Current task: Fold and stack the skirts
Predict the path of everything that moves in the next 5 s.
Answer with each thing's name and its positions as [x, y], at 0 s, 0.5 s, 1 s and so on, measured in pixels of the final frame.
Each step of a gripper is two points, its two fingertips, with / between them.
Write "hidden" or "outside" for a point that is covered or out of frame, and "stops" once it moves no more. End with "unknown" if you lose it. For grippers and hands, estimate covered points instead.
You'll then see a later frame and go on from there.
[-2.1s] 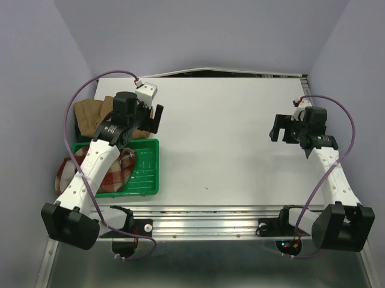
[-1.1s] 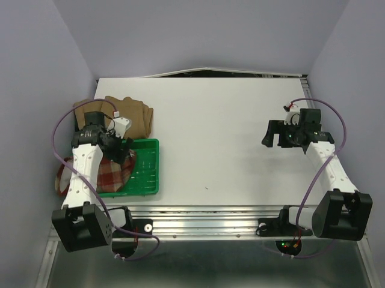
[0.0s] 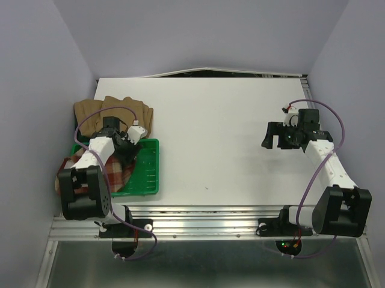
red plaid skirt: [97, 170] [115, 151] [147, 124] [178, 129] [203, 147] [200, 145] [200, 145] [203, 143] [208, 140] [212, 139] [216, 139]
robot's left gripper: [123, 155]/[132, 162] [124, 134]/[124, 134] [120, 59]/[120, 59] [205, 91]/[205, 91] [234, 130]/[239, 141] [187, 127]/[193, 137] [177, 140]/[182, 149] [174, 140]/[180, 149] [180, 141]/[185, 151] [198, 146]/[199, 157] [208, 151]/[208, 160]
robot's right gripper: [262, 144]/[280, 144] [261, 145]/[278, 145] [260, 138]/[277, 137] [265, 125]/[283, 120] [263, 153]/[275, 140] [261, 172]/[266, 157] [250, 166]/[252, 149] [245, 151]/[246, 151] [251, 118]/[252, 117] [253, 110]/[254, 109] [253, 107]/[254, 106]

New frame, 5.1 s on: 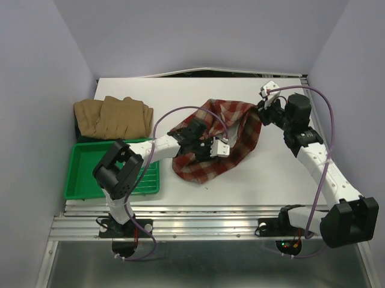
red plaid skirt: [217, 139] [217, 139] [224, 131] [227, 101] [229, 103] [233, 114] [227, 126] [218, 128] [222, 132] [224, 135] [224, 135]
robot's left gripper: [213, 151]/[212, 160] [214, 146]/[215, 156] [197, 123]/[197, 123] [185, 73]/[185, 73] [179, 67]/[179, 67] [179, 81]/[179, 81] [182, 73]/[186, 77] [168, 90]/[183, 101] [176, 126]/[187, 132] [187, 122]/[191, 124] [174, 108]/[185, 116]
robot's right gripper: [253, 107]/[254, 106] [254, 105]/[255, 105] [273, 93]/[274, 92] [283, 55]/[284, 55] [289, 59]/[290, 58] [299, 67]/[300, 66] [270, 69]/[288, 62] [265, 103]/[279, 99] [268, 134]/[268, 134] [265, 171]/[265, 171] [262, 137]/[266, 134]

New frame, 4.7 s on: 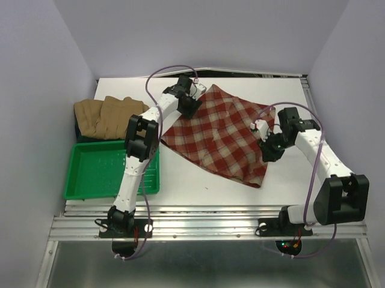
red plaid skirt: [224, 135] [224, 135] [225, 141] [222, 147] [221, 148] [219, 155] [215, 163] stops
robot's left gripper: [183, 111]/[191, 117] [174, 112]/[184, 119] [172, 129]/[182, 135] [180, 106]/[192, 113] [190, 122]/[198, 131] [184, 141]/[192, 148] [179, 142]/[186, 151] [192, 86]/[199, 98] [194, 100]/[201, 109] [195, 102]/[200, 112] [196, 109]/[196, 109]
robot's right gripper: [263, 161]/[265, 158] [260, 129]/[262, 127] [263, 145]/[266, 142] [247, 165]/[251, 159] [249, 140]/[254, 138] [253, 149]/[258, 145] [248, 164]/[252, 158] [263, 128]/[269, 124] [263, 136]/[268, 134] stops

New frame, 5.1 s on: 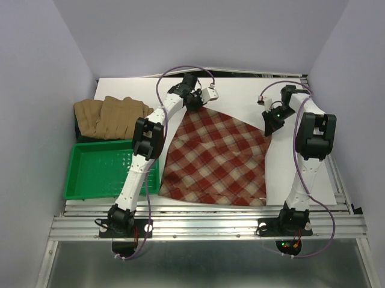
red plaid skirt: [217, 161] [225, 146] [226, 152] [224, 158] [224, 158] [223, 152] [223, 153] [221, 159] [223, 145] [221, 142] [217, 147]
robot's left gripper: [196, 109]/[196, 109] [191, 94]/[191, 94] [186, 115]/[187, 119] [183, 133]/[186, 143] [192, 141]/[192, 150] [190, 136]/[190, 136] [185, 114]/[185, 114] [179, 172]/[179, 172] [185, 160]/[185, 160] [180, 142]/[180, 142] [177, 163]/[179, 168]
robot's right gripper: [266, 135]/[266, 135] [271, 113]/[271, 113] [273, 130]/[273, 130] [265, 157]/[265, 157] [265, 156]/[265, 156] [266, 143]/[266, 143] [272, 122]/[272, 122] [267, 172]/[267, 172] [265, 155]/[265, 155] [270, 141]/[270, 141] [265, 171]/[269, 159]

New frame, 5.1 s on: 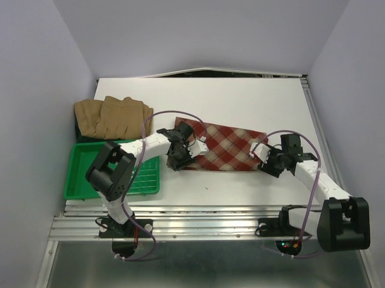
red plaid skirt: [217, 148] [217, 148] [218, 148] [220, 143] [220, 143] [208, 136] [203, 126] [203, 126] [203, 127] [203, 130] [205, 151]
robot's left gripper: [177, 161]/[180, 170] [186, 145]/[189, 151] [185, 157]/[186, 158] [188, 122]/[193, 127] [179, 126]/[187, 140] [176, 151]/[182, 171] [182, 165]/[182, 183] [189, 154]/[189, 171] [201, 149]/[202, 163] [200, 165]/[200, 165] [198, 191]/[198, 192]
robot's right gripper: [266, 170]/[270, 158] [260, 137]/[266, 125] [258, 152]/[262, 144] [240, 171]/[244, 161] [235, 162]/[239, 155] [212, 171]/[216, 168] [200, 147]/[204, 144] [206, 146]/[210, 143] [205, 146]/[209, 144] [206, 149]/[212, 145] [213, 109]/[222, 105]

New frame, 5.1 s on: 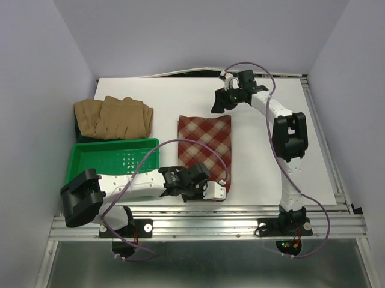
red plaid skirt: [205, 156] [209, 165] [211, 169] [209, 167] [207, 165] [207, 165] [207, 165] [207, 157] [214, 150] [219, 148] [219, 148]
robot's left gripper: [198, 195]/[198, 196] [208, 197]/[208, 198] [210, 164]/[210, 166] [207, 149]/[207, 151] [204, 141]/[205, 147] [200, 122]/[205, 131] [201, 142]/[205, 145] [199, 140]/[203, 141] [194, 129]/[202, 132] [161, 99]/[178, 104] [137, 103]/[156, 103]
robot's right gripper: [211, 112]/[219, 108] [208, 131]/[209, 130] [209, 145]/[209, 145] [209, 147]/[209, 147] [209, 149]/[209, 148] [214, 118]/[219, 114] [217, 135]/[221, 133] [217, 155]/[222, 154] [224, 147]/[231, 145] [209, 120]/[219, 116] [188, 137]/[196, 133]

